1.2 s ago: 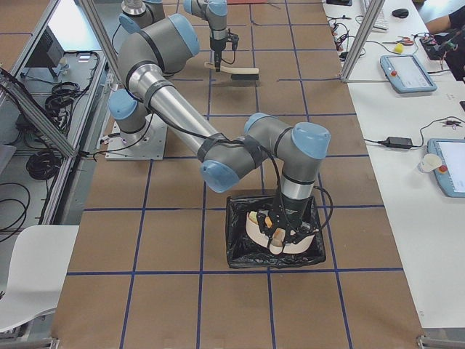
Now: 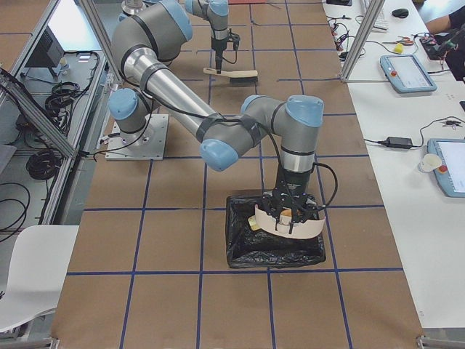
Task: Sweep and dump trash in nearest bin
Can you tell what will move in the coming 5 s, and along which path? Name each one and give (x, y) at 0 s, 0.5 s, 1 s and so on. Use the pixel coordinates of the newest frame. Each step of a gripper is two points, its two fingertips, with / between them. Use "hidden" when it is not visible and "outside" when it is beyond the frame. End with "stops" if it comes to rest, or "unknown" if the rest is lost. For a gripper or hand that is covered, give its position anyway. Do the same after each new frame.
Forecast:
beige dustpan: (290, 222) (293, 189) (295, 156) (300, 132) (306, 116) (313, 100) (309, 86) (303, 72) (298, 68) (293, 70) (289, 73)
robot's left gripper: (220, 63)/(220, 73) (229, 45)/(228, 56) (241, 3)/(240, 13) outside outside stops
robot's right gripper: (278, 230)/(290, 233) (271, 201)/(282, 205) (265, 154)/(273, 159) (266, 120)/(271, 124) (273, 103)/(277, 108) (282, 96)/(285, 100) (282, 76)/(285, 81) (277, 62)/(279, 67) (271, 64)/(272, 68) (267, 65)/(268, 69) (266, 65)/(267, 70)

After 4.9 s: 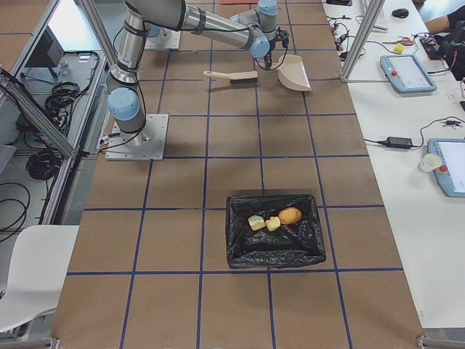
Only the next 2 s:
beige hand brush with dark bristles: (235, 76) (235, 76) (235, 77) (234, 83) (234, 89)
robot's right gripper: (266, 65)/(267, 69) (266, 64)/(267, 73) (268, 56)/(269, 69) (253, 43)/(252, 57) (238, 36)/(238, 51)

